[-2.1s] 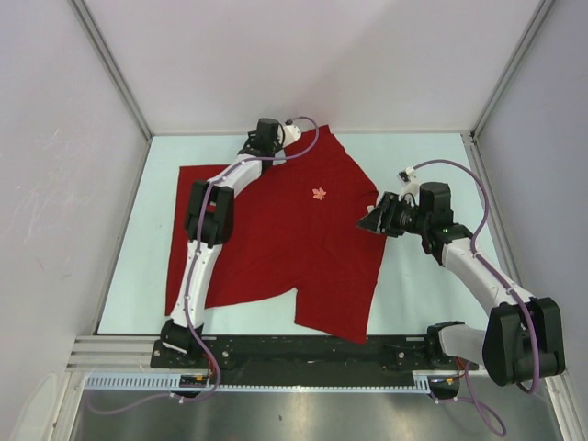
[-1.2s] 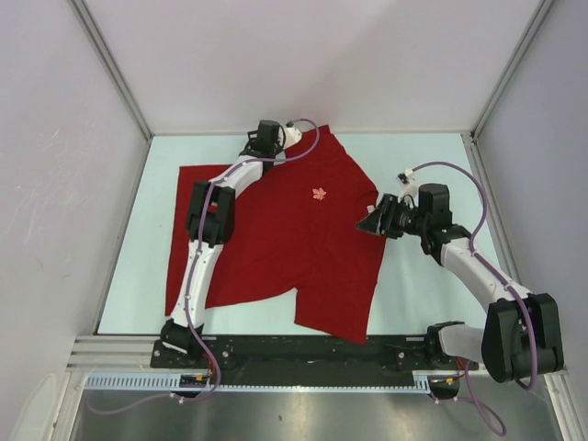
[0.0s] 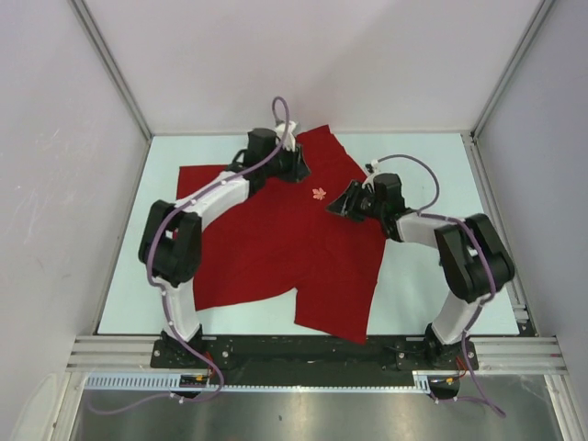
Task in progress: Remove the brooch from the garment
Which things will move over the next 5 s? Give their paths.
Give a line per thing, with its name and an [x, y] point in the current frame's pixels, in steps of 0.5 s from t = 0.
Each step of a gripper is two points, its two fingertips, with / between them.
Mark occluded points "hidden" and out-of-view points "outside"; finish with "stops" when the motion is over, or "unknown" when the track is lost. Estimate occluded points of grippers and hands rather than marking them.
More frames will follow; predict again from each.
left gripper: [303, 179]/[311, 173] [306, 191]/[316, 188] [307, 192]/[316, 188] [308, 192]/[315, 189] [308, 192]/[316, 189] [307, 194]/[315, 190] [306, 199]/[314, 194] [307, 201]/[315, 196] [309, 197]/[315, 193] stops
right gripper: [327, 208]/[334, 212] [323, 195]/[331, 199] [322, 192]/[329, 196] [321, 189]/[328, 194] [318, 189]/[324, 193] [315, 188]/[321, 193] stops

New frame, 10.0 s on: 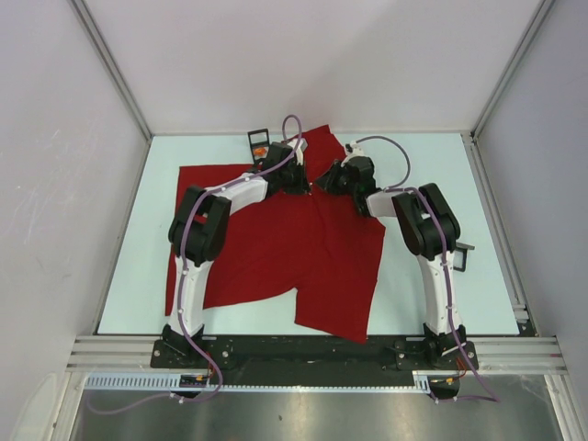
left gripper: [306, 193]/[310, 189] [306, 193]/[310, 189] [306, 193]/[310, 189] [303, 193]/[307, 189] [301, 198]/[305, 195] [301, 202]/[307, 197] [295, 199]/[304, 195] [295, 194]/[303, 190] [301, 193]/[306, 190] stops

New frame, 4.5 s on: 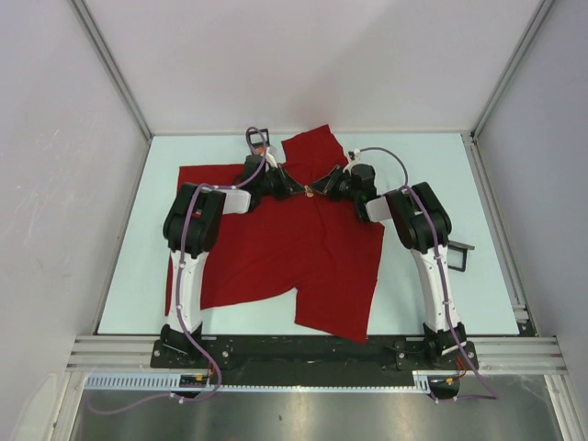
leaf-shaped brooch: [309, 191] [309, 191] [309, 190] [308, 191] [306, 191] [307, 194] [310, 196] [313, 197] [319, 197] stops
left gripper: [301, 192]/[306, 189] [302, 191]/[306, 189] [302, 190]/[306, 188] [303, 189]/[306, 187] [303, 188]/[306, 186] [304, 191]/[309, 188] [307, 194]/[314, 191] [303, 191]/[311, 187] [290, 181]/[299, 178] [284, 182]/[292, 178] [282, 183]/[289, 178]
right gripper: [310, 186]/[314, 190] [310, 186]/[314, 190] [311, 186]/[314, 190] [310, 187]/[314, 191] [308, 188]/[312, 192] [310, 190]/[315, 194] [321, 190]/[326, 196] [329, 187]/[334, 194] [330, 184]/[335, 189] [326, 186]/[332, 191] [322, 188]/[328, 193]

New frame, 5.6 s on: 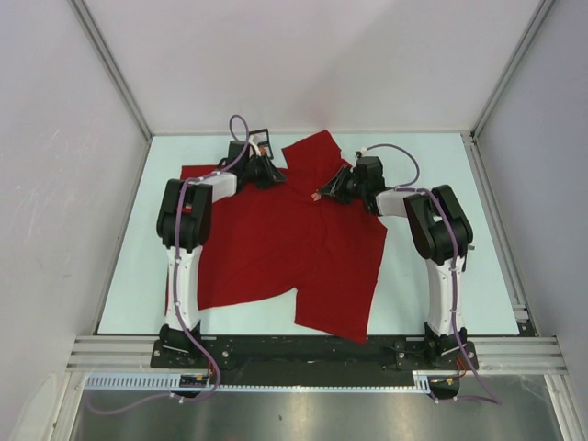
leaf-shaped brooch: [317, 196] [316, 196] [315, 198] [311, 198] [304, 201] [294, 213] [280, 248] [278, 249] [278, 240] [279, 231] [275, 228]
left gripper: [280, 184]/[287, 179] [289, 189]/[296, 185] [295, 193]/[303, 189] [293, 190]/[300, 186] [286, 197]/[293, 192] [277, 219]/[282, 214] [276, 251]/[280, 239] [276, 251]/[279, 242] [276, 242]/[278, 236] [276, 233]/[277, 230] [271, 231]/[272, 228]
right gripper: [318, 191]/[322, 195] [318, 192]/[321, 195] [317, 196]/[320, 199] [314, 196]/[317, 200] [306, 199]/[309, 203] [295, 210]/[298, 215] [280, 247]/[284, 252] [278, 248]/[281, 254] [285, 242]/[292, 254] [293, 236]/[303, 254] [283, 231]/[289, 240]

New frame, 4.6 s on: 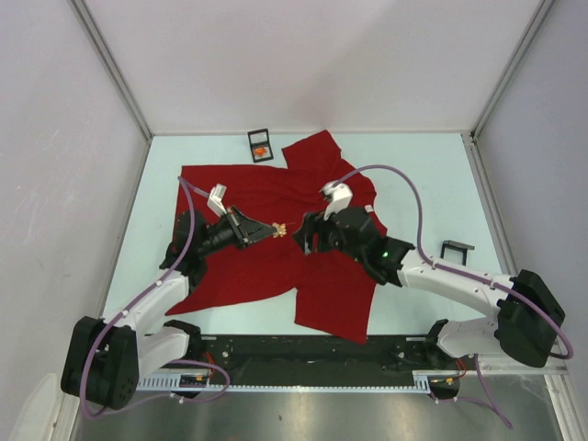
leaf-shaped brooch: [279, 230] [274, 227] [273, 228] [286, 226] [295, 232] [290, 244] stops
left gripper: [276, 232]/[277, 229] [270, 231]/[271, 227] [268, 231]/[270, 228] [271, 239]/[275, 234] [278, 247]/[282, 242] [284, 251]/[287, 245] stops
right gripper: [294, 235]/[305, 254] [280, 230]/[284, 236] [275, 228]/[278, 231] [287, 225]/[289, 228] [299, 229]/[301, 233] [293, 240]/[295, 244] [292, 243]/[294, 247] [291, 245]/[294, 249] [292, 245]/[295, 249] [292, 243]/[295, 247] [290, 236]/[293, 239]

